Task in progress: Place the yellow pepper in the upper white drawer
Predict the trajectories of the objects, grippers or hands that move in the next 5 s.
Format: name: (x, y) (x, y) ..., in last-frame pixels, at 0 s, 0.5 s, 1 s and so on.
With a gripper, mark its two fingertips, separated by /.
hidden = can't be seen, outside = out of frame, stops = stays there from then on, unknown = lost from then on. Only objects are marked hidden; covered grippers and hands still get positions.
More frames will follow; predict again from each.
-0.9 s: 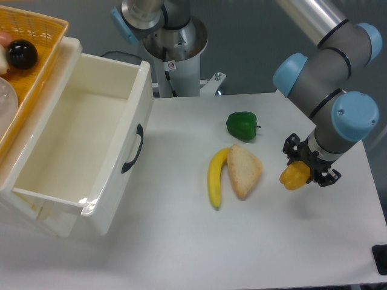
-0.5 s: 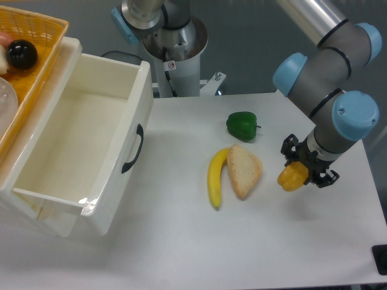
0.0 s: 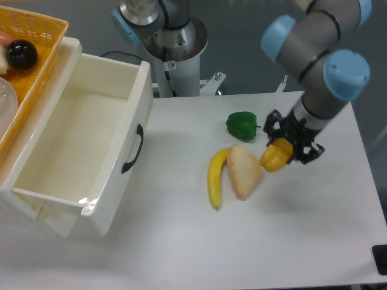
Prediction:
yellow bell pepper: (277, 155) (246, 130) (192, 115) (142, 116) (106, 118) (86, 120) (82, 130) (85, 140) (84, 144) (86, 151) (79, 146)
gripper: (287, 161)/(279, 154) (252, 134)/(242, 127) (199, 120)/(187, 114) (140, 117)/(129, 109) (114, 128)/(104, 120) (94, 128)/(83, 120) (90, 140)/(81, 132) (97, 148)/(87, 141) (95, 156)/(83, 146) (99, 160)/(83, 145) (100, 160)/(79, 141)

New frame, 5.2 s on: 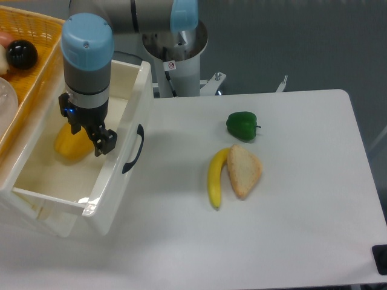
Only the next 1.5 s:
gripper: (101, 160)/(79, 140) (101, 156)/(78, 136) (132, 143)/(99, 122) (190, 149)/(154, 132)

